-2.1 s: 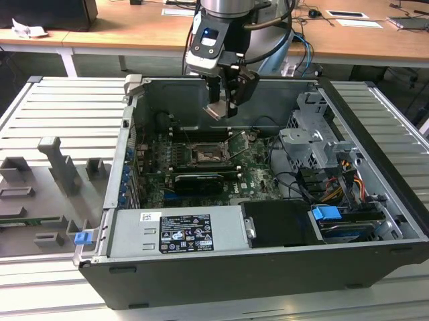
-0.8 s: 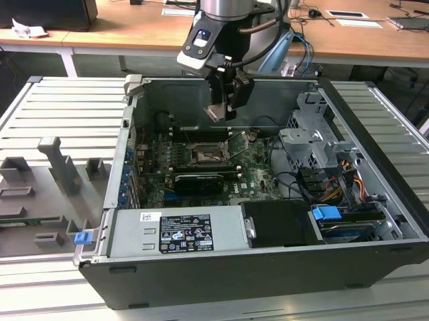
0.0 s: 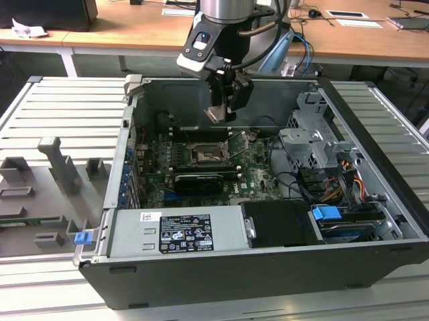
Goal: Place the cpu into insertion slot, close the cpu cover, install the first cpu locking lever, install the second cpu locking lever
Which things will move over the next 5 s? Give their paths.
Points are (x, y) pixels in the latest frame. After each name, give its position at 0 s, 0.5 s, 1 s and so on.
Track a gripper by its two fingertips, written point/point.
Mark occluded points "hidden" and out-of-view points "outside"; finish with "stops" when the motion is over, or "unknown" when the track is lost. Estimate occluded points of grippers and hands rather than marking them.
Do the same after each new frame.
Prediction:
gripper: (228, 123)/(217, 110) (228, 125)/(217, 112) (228, 126)/(217, 113) (228, 127)/(217, 113) (228, 127)/(217, 114) (227, 128)/(217, 115) (227, 128)/(217, 115) (227, 129)/(217, 116) (227, 130)/(218, 116) stops

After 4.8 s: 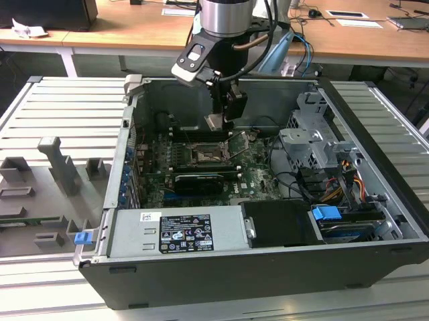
silver CPU chip: (217, 122) (217, 123) (216, 124) (216, 125) (216, 126) (216, 127) (216, 128) stops
gripper: (226, 131)/(218, 117) (225, 134)/(219, 119) (225, 134)/(219, 120) (225, 135)/(219, 121) (225, 136)/(219, 122) (225, 137)/(219, 123) stops

